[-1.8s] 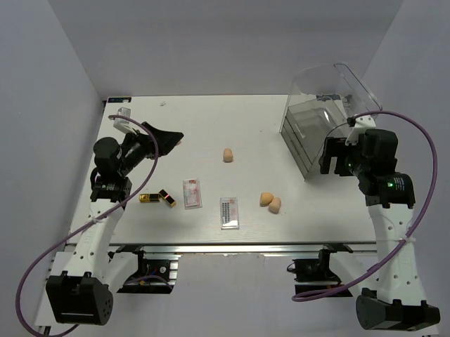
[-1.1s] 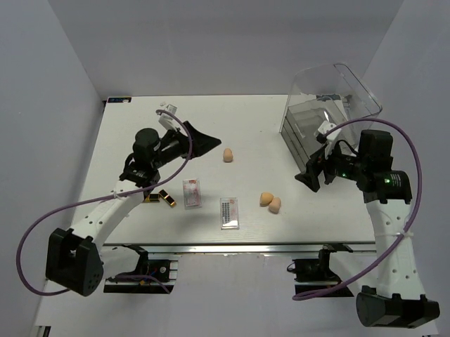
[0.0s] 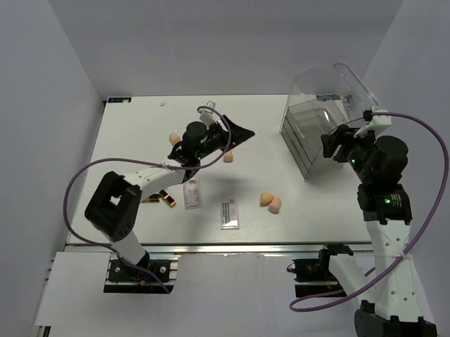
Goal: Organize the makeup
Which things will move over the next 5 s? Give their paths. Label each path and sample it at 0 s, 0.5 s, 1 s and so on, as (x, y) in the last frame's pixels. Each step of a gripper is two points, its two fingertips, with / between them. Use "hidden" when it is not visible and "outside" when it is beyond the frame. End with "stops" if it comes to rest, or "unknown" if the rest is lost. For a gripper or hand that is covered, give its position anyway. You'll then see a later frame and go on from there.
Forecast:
robot's left gripper: (247, 137)/(254, 133) (276, 135)/(281, 130) (293, 138)/(297, 134) (298, 134)/(302, 130) (300, 130)/(301, 129) (301, 129)/(301, 129) (295, 126)/(295, 126) (289, 120)/(289, 119) (288, 116)/(288, 116) (287, 115)/(287, 115) (287, 112)/(287, 112)
robot's right gripper: (323, 135)/(340, 135) (336, 136)/(336, 136) (333, 140)/(333, 140) (333, 142)/(334, 142) (333, 143)/(333, 143) (332, 144)/(332, 144) (327, 146)/(334, 144) (314, 144)/(330, 143) (312, 135)/(323, 139) (311, 134)/(320, 138) (308, 133)/(316, 136)

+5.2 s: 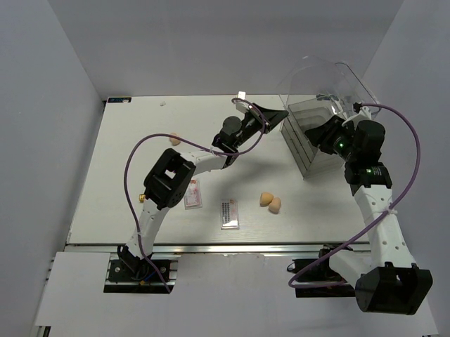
beige makeup sponge: (175, 139) (175, 139) (175, 139) hidden (175, 139) (175, 139) (175, 139) (179, 140) (215, 128) (263, 127) (278, 127)
robot's left gripper: (287, 111)/(287, 111) (284, 113)/(285, 112) (263, 108)/(265, 104) (221, 117)/(228, 107) (169, 134)/(181, 121) (163, 149)/(177, 139) (166, 142)/(177, 134) (177, 141)/(178, 140) (217, 129)/(218, 127) (263, 129)/(264, 127) (279, 129)/(279, 128)
robot's right gripper: (307, 131)/(314, 134) (310, 128)/(311, 129) (311, 130)/(311, 130) (312, 126)/(312, 126) (312, 123)/(312, 123) stops

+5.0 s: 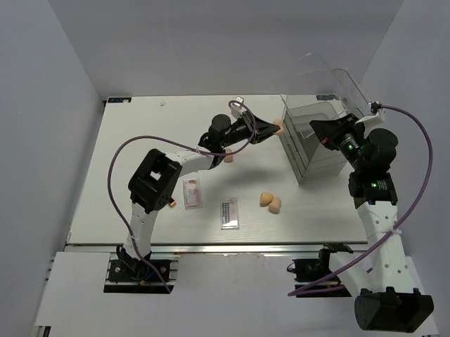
beige makeup sponge: (278, 127) (285, 130) (297, 130) (303, 128) (313, 124) stops
robot's left gripper: (279, 129)/(279, 128) (287, 132)/(288, 131) (300, 133)/(301, 131) (303, 130)/(304, 128) (303, 133)/(308, 124) (298, 133)/(302, 129) (270, 132)/(270, 132) (218, 143)/(228, 139) (206, 147)/(221, 145) (220, 153)/(233, 151) (231, 155)/(237, 154)

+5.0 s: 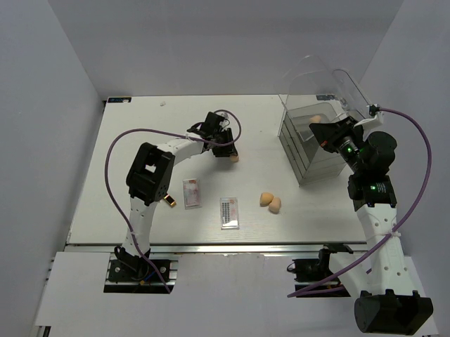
beige makeup sponge: (234, 156) (247, 148) (278, 125) (297, 120) (303, 125) (311, 128) hidden hidden hidden hidden hidden
robot's left gripper: (231, 155)/(237, 154) (242, 153)/(242, 153) (279, 121)/(279, 120) (298, 121)/(298, 121) (302, 126)/(302, 126) (302, 130)/(306, 124) (297, 133)/(298, 132) (263, 145)/(268, 141) (248, 192)/(258, 194) (252, 192)/(262, 194) (261, 198)/(270, 199)

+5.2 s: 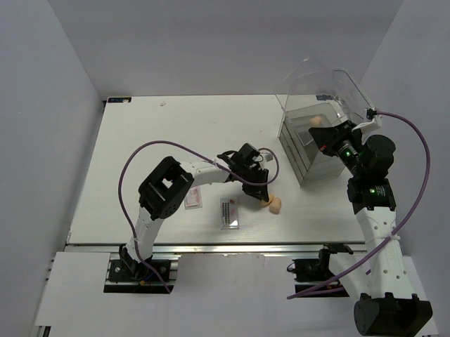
orange makeup sponge: (267, 199) (277, 167) (291, 129) (304, 123) (311, 131) (314, 156) (318, 156) (322, 155) stops
robot's left gripper: (265, 200)/(269, 200) (268, 183)/(270, 183) (296, 125)/(297, 124) (306, 124)/(306, 123) (306, 132)/(311, 123) (309, 126)/(310, 125) (278, 156)/(281, 152) (257, 191)/(267, 191) (263, 200)/(273, 202) (271, 202)/(279, 202) (279, 210)/(282, 210)

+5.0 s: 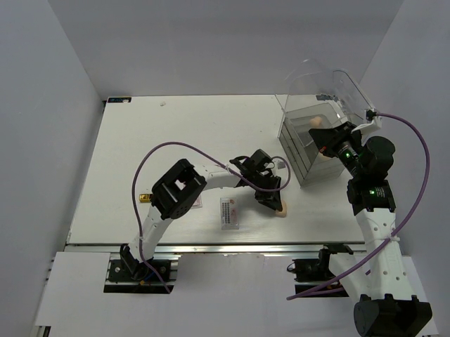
beige makeup sponge: (281, 209) (283, 196) (292, 129) (301, 123) (304, 131) (308, 139) (313, 136) stops
robot's left gripper: (279, 210)/(282, 210) (281, 197)/(283, 197) (290, 132)/(291, 131) (297, 128)/(297, 127) (304, 130)/(305, 127) (306, 131)/(307, 126) (300, 138)/(300, 137) (268, 149)/(269, 147) (273, 136)/(274, 134) (284, 129)/(285, 127) (290, 124)/(291, 123)
robot's right gripper: (312, 129)/(312, 129) (312, 129)/(312, 129) (312, 129)/(312, 129) (312, 130)/(312, 130) (312, 130)/(312, 130) (312, 130)/(312, 130) (312, 130)/(312, 130) (310, 134)/(310, 134) (304, 135)/(308, 135) (303, 136)/(306, 136) (299, 137)/(307, 137)

